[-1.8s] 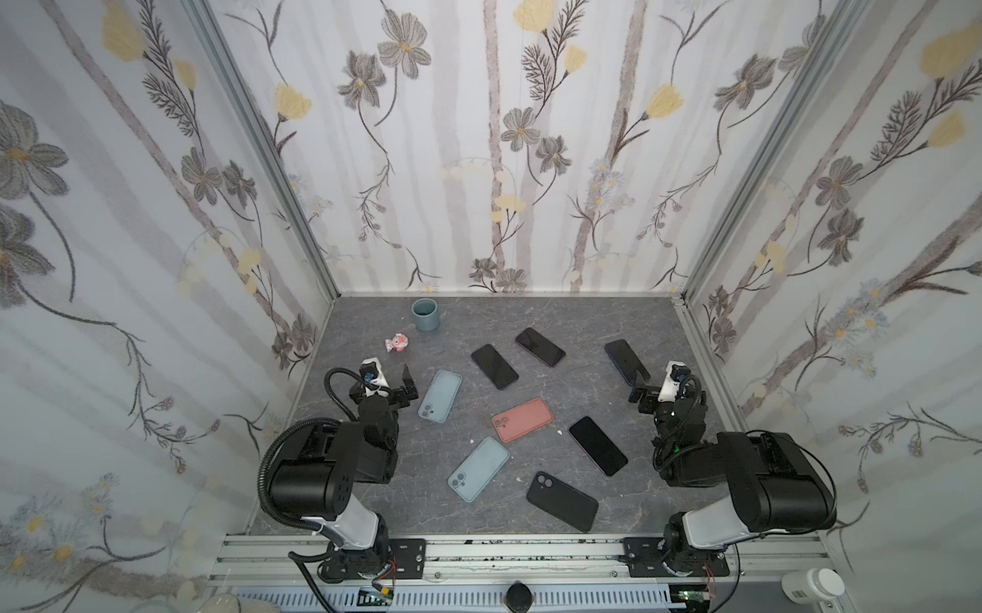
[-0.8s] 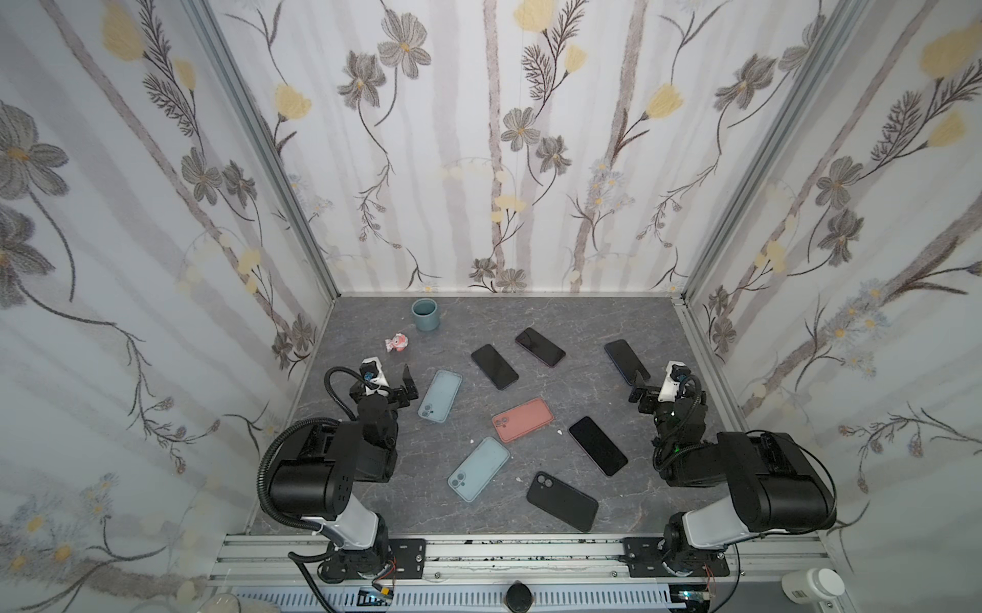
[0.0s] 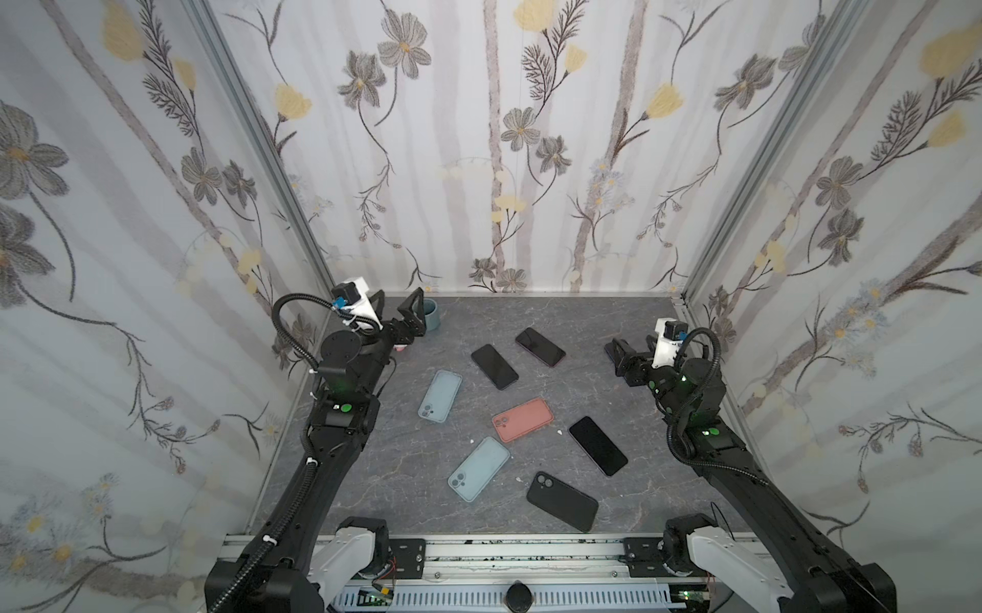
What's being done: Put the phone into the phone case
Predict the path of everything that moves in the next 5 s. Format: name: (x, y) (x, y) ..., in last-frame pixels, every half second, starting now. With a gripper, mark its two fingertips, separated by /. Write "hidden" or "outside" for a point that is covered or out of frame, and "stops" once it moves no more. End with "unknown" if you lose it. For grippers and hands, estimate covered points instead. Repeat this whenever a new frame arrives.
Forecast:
robot's left gripper: (383, 294)/(419, 291) (486, 362)/(512, 380) (490, 370)/(518, 392) (485, 371)/(514, 396) stops
robot's right gripper: (615, 340)/(647, 337) (591, 409)/(615, 412) (594, 435)/(622, 441) (585, 441)/(622, 447) (580, 447)/(618, 449) (571, 451)/(609, 449) (576, 446)/(614, 444) (583, 451)/(621, 451) (574, 458)/(607, 456) stops

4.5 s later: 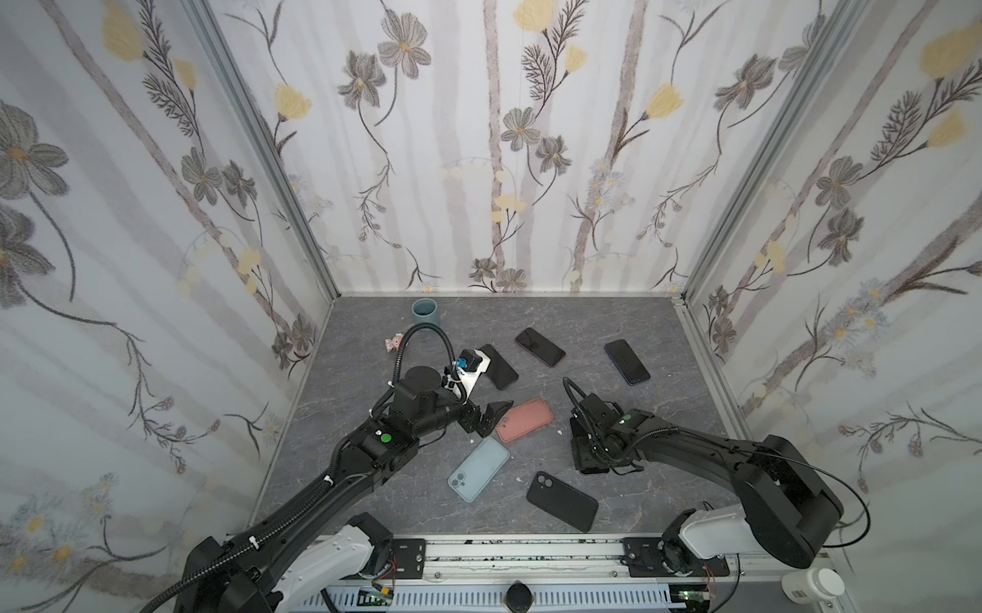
black-screen phone with pink edge: (591, 444) (591, 444) (591, 444) (592, 442) (590, 431) (583, 412) (554, 406) (548, 408) (543, 409) (534, 384) (517, 336)
robot's left gripper: (483, 375)/(512, 403) (482, 374)/(511, 402) (481, 374)/(511, 402) (481, 373)/(511, 402) (482, 371)/(512, 398) (496, 359)/(526, 377) (513, 354)/(539, 364) (521, 370)/(534, 374) (528, 375)/(529, 375) (518, 367)/(520, 367) (491, 315)/(493, 315)
robot's right gripper: (577, 459)/(606, 457) (578, 459)/(605, 457) (579, 459)/(605, 457) (579, 456)/(606, 454) (579, 449)/(606, 447) (571, 425)/(597, 421) (546, 421)/(570, 407) (535, 416)/(557, 397) (530, 420)/(551, 399) (520, 406)/(555, 377) (550, 332)/(588, 314)

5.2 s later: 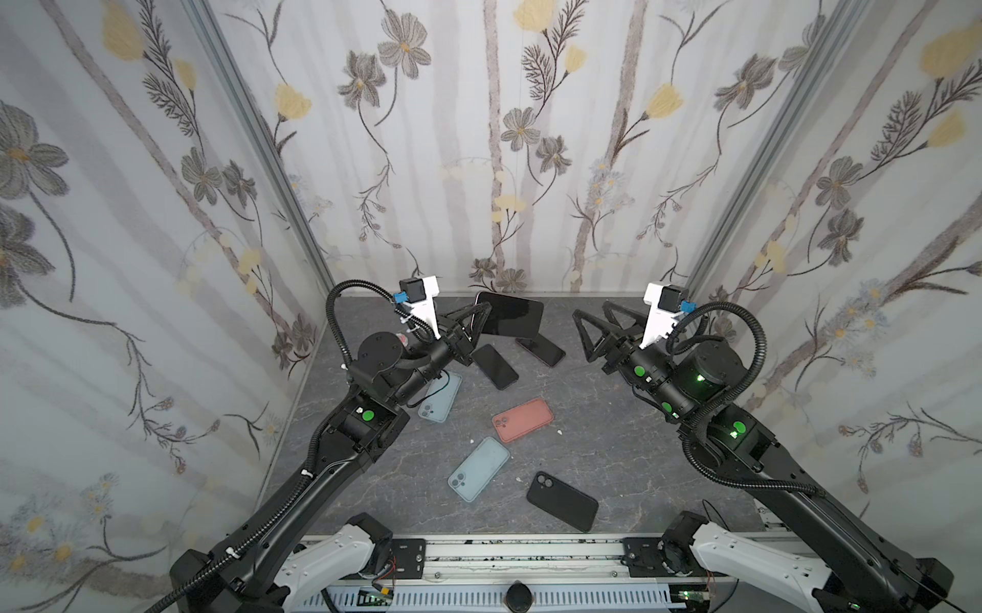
black-screen phone with pink edge: (509, 316) (508, 319) (500, 326) (516, 340) (517, 345) (513, 348) (520, 334) (545, 323) (540, 377) (543, 391) (553, 398)
robot's left gripper: (486, 304)/(487, 304) (480, 308)/(481, 309) (468, 317)/(469, 319) (481, 326)/(482, 328) (480, 329)/(481, 331) (475, 331)/(475, 333) (449, 303)/(463, 316) (462, 328)/(478, 326) (472, 394)/(489, 392) (483, 415)/(499, 414) (498, 427)/(507, 427)
robot's right gripper: (575, 313)/(602, 305) (561, 330)/(574, 321) (556, 339)/(562, 324) (552, 347)/(553, 331) (543, 357)/(542, 344) (538, 354)/(538, 351) (544, 343)/(545, 340) (558, 331)/(560, 331) (538, 377)/(540, 377) (538, 394)/(540, 394) (546, 401)/(548, 401)

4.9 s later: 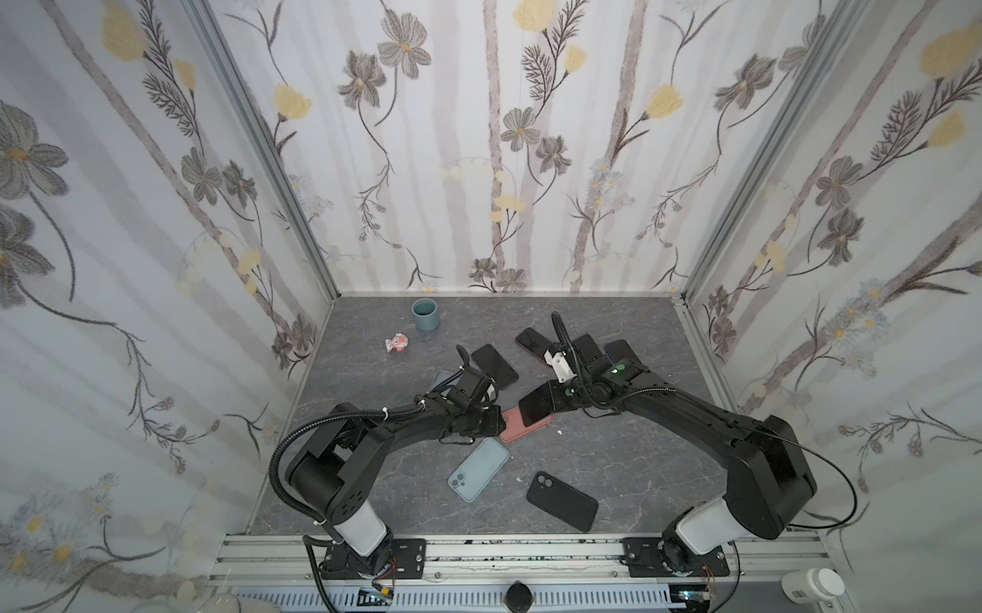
black-screen phone with pink edge: (549, 398) (568, 398) (585, 398) (562, 406) (560, 405) (560, 405) (559, 408) (558, 409) (558, 414) stops
pink phone case: (523, 420) (534, 418) (548, 414) (549, 414) (552, 414) (554, 414) (556, 414) (557, 415) (557, 420) stops
robot's left gripper: (496, 428)/(505, 427) (510, 429)/(514, 428) (527, 422)/(535, 421) (520, 421)/(532, 420) (520, 419)/(532, 418) (522, 421)/(534, 420) (526, 420)/(537, 418) (526, 418)/(537, 416) (529, 418)/(540, 416) (527, 424)/(538, 423) (524, 425)/(535, 423)
robot's right gripper: (544, 401)/(546, 401) (562, 401)/(565, 401) (587, 400)/(589, 401) (569, 405)/(570, 406) (566, 404)/(568, 404) (566, 402)/(568, 403) (565, 409)/(567, 410) (566, 409)/(568, 410) (571, 415)/(572, 416) stops

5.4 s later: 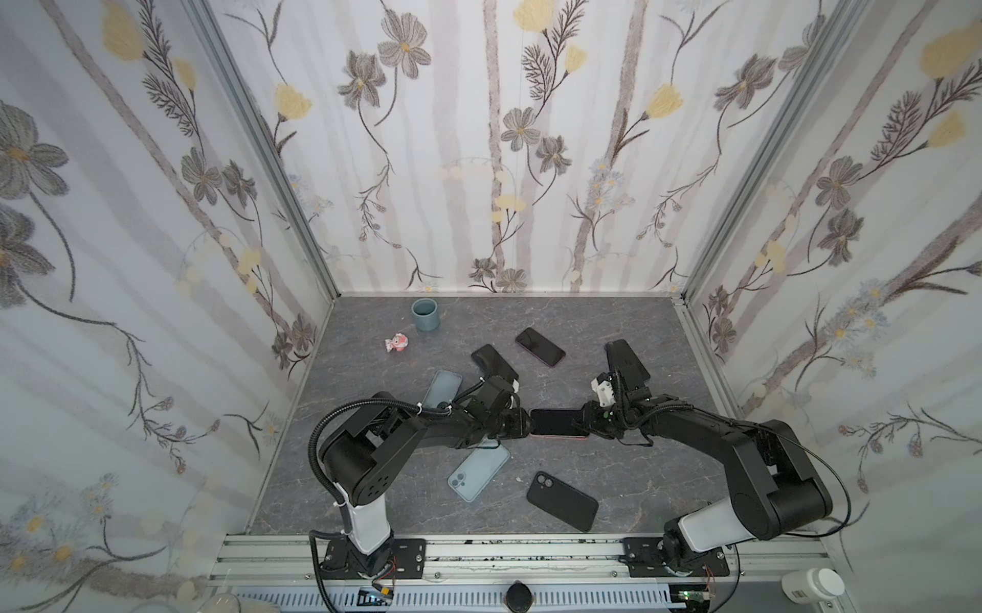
robot's right gripper: (573, 423)/(585, 427) (582, 419)/(601, 425) (589, 431)/(596, 433) (584, 431)/(588, 433) (583, 432)/(586, 433) (580, 428)/(590, 431) (583, 431)/(591, 432) (590, 430)/(596, 431) (591, 437)/(592, 437) (590, 434)/(593, 435) (585, 427)/(595, 430)

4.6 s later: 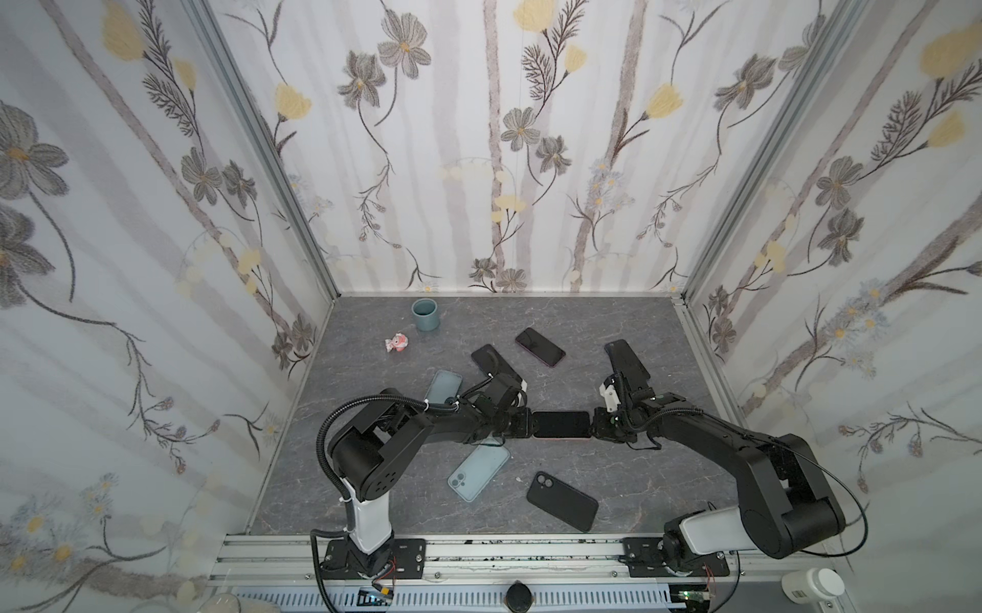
robot's left gripper: (530, 427)/(538, 427) (532, 419)/(541, 418) (528, 415)/(537, 414) (526, 412)/(535, 412) (529, 405)/(539, 405) (532, 409)/(542, 409) (531, 412)/(541, 411) stops

